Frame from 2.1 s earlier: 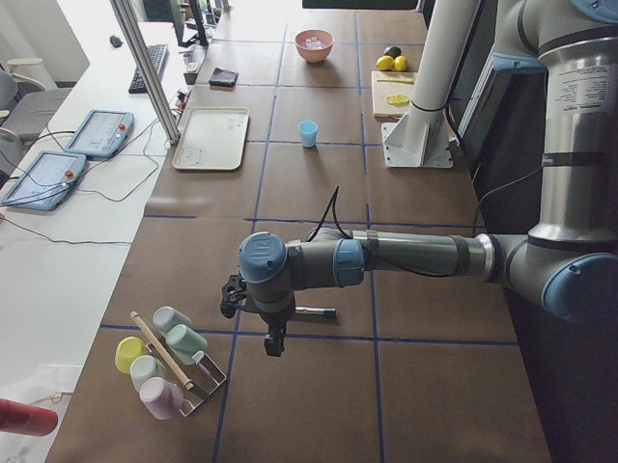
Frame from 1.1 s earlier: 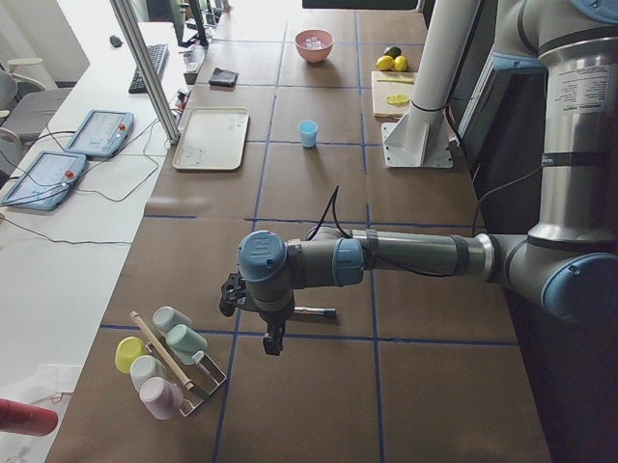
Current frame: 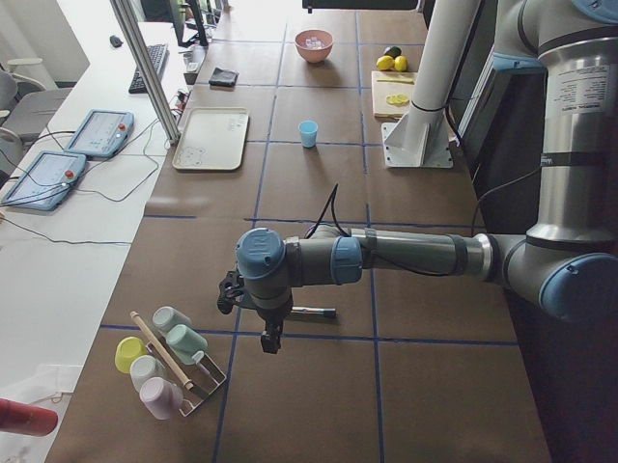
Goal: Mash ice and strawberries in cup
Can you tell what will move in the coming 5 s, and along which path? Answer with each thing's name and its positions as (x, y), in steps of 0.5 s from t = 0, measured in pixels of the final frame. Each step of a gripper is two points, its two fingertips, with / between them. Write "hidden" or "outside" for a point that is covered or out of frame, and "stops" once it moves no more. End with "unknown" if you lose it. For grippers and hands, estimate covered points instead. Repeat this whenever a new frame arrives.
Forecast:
clear ice cube: (318, 45) (318, 45) (318, 45) (318, 45) (318, 45) (318, 45) (318, 45) (318, 45) (318, 45) (318, 45) (314, 34)
robot's right gripper: (310, 15)/(311, 7) (318, 27)/(320, 20) (321, 37)/(321, 31) (321, 43)/(322, 37) (320, 46)/(320, 40) (318, 48)/(318, 42) (317, 49)/(317, 43) (317, 50)/(318, 43) (318, 51)/(318, 45) (318, 49)/(318, 47) (319, 32)/(319, 30)

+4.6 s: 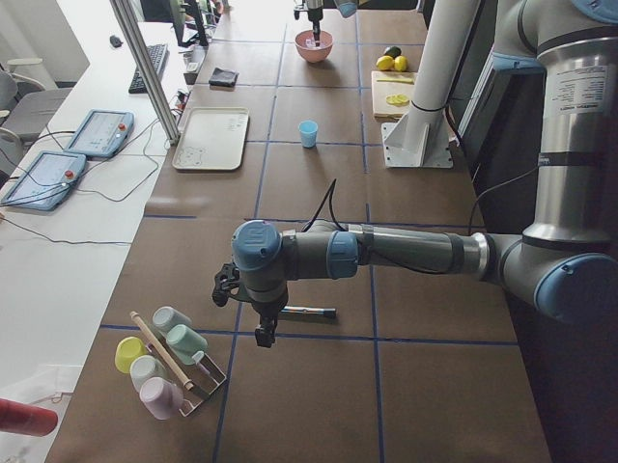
clear ice cube: (318, 45) (313, 31) (302, 45) (296, 84) (299, 115) (301, 120) (303, 125) hidden hidden hidden hidden
robot's right gripper: (318, 48)/(318, 46) (318, 30)/(318, 28) (298, 38)/(298, 36) (294, 88)/(296, 85) (298, 120)/(299, 117) (301, 125)/(302, 122) (302, 126)/(303, 122) (302, 127)/(304, 119) (301, 127)/(305, 118) (299, 128)/(305, 113) (295, 109)/(301, 97)

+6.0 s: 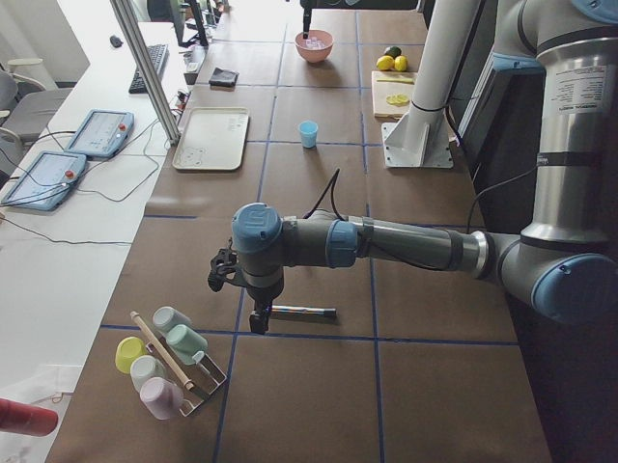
clear ice cube: (315, 44) (315, 44) (315, 44) (315, 44) (315, 44) (315, 44) (315, 44) (315, 40) (315, 36) (311, 26) (309, 57)
robot's left gripper: (264, 328)/(274, 293) (264, 323)/(273, 289) (263, 321)/(272, 287) (263, 320)/(272, 286) (262, 320)/(272, 285) (262, 318)/(272, 284) (262, 315)/(272, 281) stops
robot's right gripper: (304, 40)/(305, 30) (312, 28)/(311, 17) (312, 36)/(311, 26) (314, 42)/(313, 34) (316, 45)/(315, 37) (316, 46)/(315, 38) (315, 47)/(314, 39) (315, 45)/(315, 39) (315, 38)/(314, 35) (311, 26)/(311, 23) (301, 47)/(302, 45)

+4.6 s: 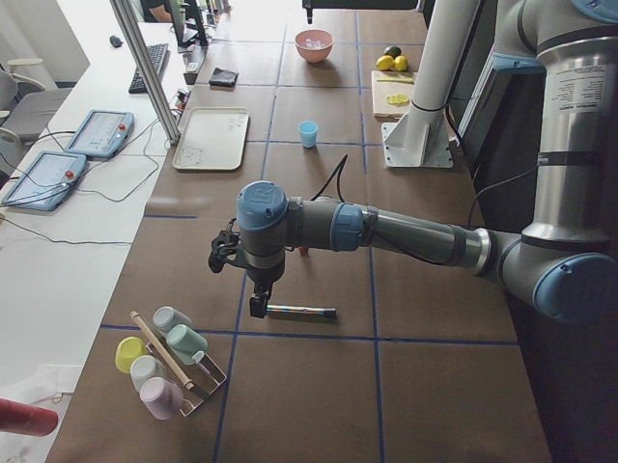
clear ice cube: (310, 24) (309, 63) (308, 101) hidden hidden hidden hidden hidden hidden hidden hidden
robot's left gripper: (263, 313)/(273, 279) (263, 313)/(273, 279) (263, 312)/(273, 277) (264, 312)/(274, 278) (264, 313)/(274, 279) (264, 312)/(274, 278) (263, 312)/(273, 278) (263, 312)/(273, 278) (263, 309)/(273, 275) (262, 302)/(272, 268) (262, 299)/(272, 266)
robot's right gripper: (309, 26)/(309, 23) (302, 53)/(302, 51) (303, 105)/(305, 102) (309, 124)/(310, 120) (309, 125)/(311, 120) (308, 126)/(311, 118) (305, 126)/(311, 112) (298, 90)/(304, 78) (303, 34)/(304, 24) (310, 14)/(308, 4) (309, 26)/(309, 17)

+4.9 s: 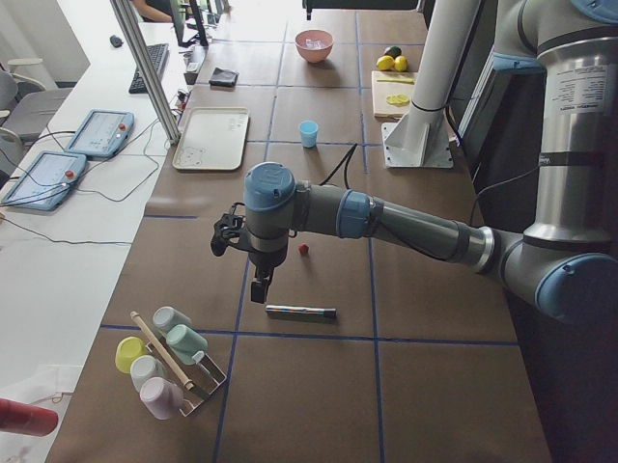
clear ice cube: (309, 45) (309, 45) (309, 45) (309, 45) (309, 45) (309, 45) (309, 42) (308, 35) (303, 39) (297, 50) (302, 92)
robot's right gripper: (308, 22)/(308, 13) (309, 38)/(309, 28) (311, 46)/(311, 37) (310, 47)/(310, 39) (310, 47)/(310, 40) (309, 48)/(309, 41) (309, 47)/(309, 44) (307, 38)/(308, 36) (300, 31)/(300, 29) (297, 51)/(297, 48) (301, 91)/(302, 89)

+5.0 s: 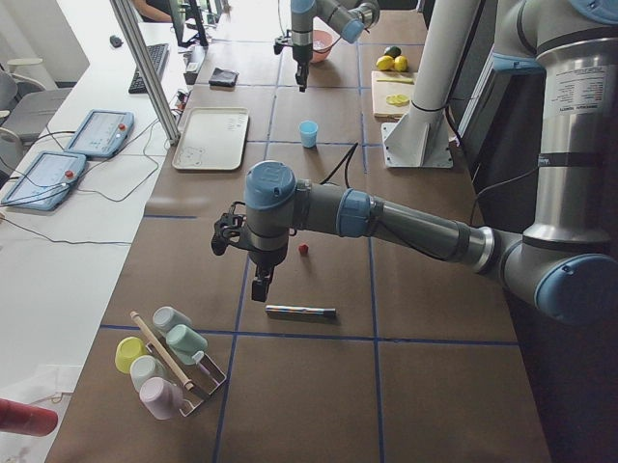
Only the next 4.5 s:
clear ice cube: (302, 92) (304, 106) (307, 121) (306, 126) hidden hidden hidden hidden hidden hidden
robot's left gripper: (263, 298)/(272, 265) (263, 299)/(272, 265) (263, 299)/(272, 265) (263, 299)/(272, 266) (263, 299)/(272, 266) (262, 298)/(272, 265) (262, 291)/(272, 259) (277, 246)/(282, 218) (292, 238)/(294, 214) (300, 253)/(300, 230)
robot's right gripper: (301, 91)/(302, 88) (302, 117)/(303, 114) (306, 123)/(307, 120) (305, 127)/(307, 123) (304, 129)/(307, 121) (303, 129)/(308, 116) (298, 123)/(303, 110) (285, 93)/(290, 80) (283, 50)/(283, 39) (290, 23)/(289, 13)

